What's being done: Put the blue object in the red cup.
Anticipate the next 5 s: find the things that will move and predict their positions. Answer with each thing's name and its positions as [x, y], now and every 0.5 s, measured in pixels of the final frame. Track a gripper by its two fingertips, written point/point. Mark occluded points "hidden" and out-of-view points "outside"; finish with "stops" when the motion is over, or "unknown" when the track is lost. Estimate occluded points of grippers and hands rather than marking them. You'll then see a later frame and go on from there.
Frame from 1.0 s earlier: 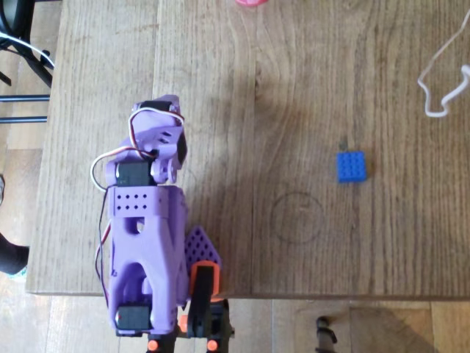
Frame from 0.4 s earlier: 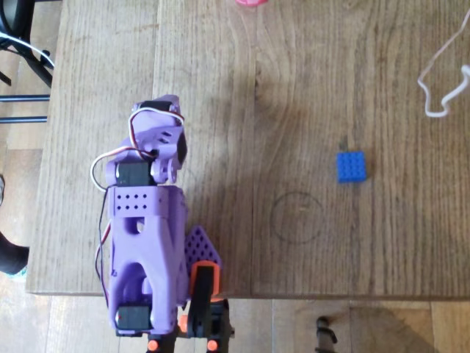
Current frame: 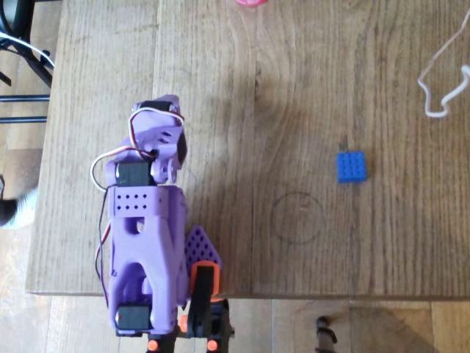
purple gripper: [177, 104]/[175, 97] [177, 104]/[175, 97] [181, 108]/[179, 101] [232, 96]/[237, 91] [325, 139]/[331, 135] [325, 147]/[331, 143] [317, 146]/[326, 141] [322, 159]/[335, 153] [321, 165]/[365, 151] [320, 171]/[399, 145] [328, 173]/[373, 157]

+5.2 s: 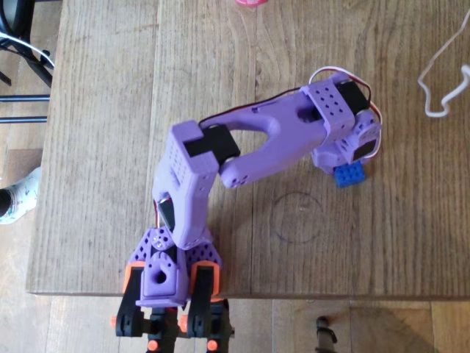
blue toy brick: [348, 171] [381, 52] hidden hidden hidden hidden hidden hidden hidden hidden hidden
purple gripper: [331, 174]/[362, 163] [367, 59]/[391, 34] outside outside outside outside outside outside outside [216, 72]/[213, 66] [218, 102]/[216, 96]

